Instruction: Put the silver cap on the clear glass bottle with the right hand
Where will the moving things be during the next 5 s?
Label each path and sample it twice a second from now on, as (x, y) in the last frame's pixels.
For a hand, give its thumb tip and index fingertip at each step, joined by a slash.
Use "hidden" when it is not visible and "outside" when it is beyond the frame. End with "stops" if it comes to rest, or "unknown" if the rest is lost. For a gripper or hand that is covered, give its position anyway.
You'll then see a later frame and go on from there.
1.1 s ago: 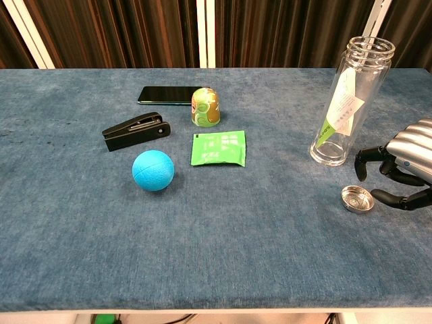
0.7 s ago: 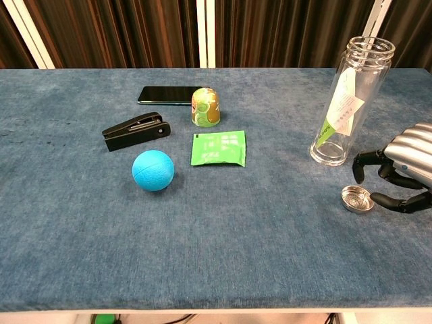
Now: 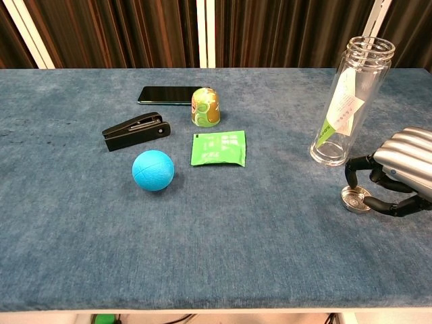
silver metal strainer cap: (357, 199) (357, 199) (360, 194) (385, 138) (401, 47) (371, 17) (374, 26) (374, 35) (371, 44) (369, 53) (369, 55)
right robot hand: (365, 200)/(354, 187) (363, 197)/(359, 192) (362, 192)/(363, 187) (390, 133)/(391, 126) (409, 37)/(409, 29) (374, 5)/(373, 1) (376, 15)/(376, 6) (376, 25)/(377, 18) (375, 33)/(372, 23) (375, 41)/(363, 22) (384, 24)/(370, 4)

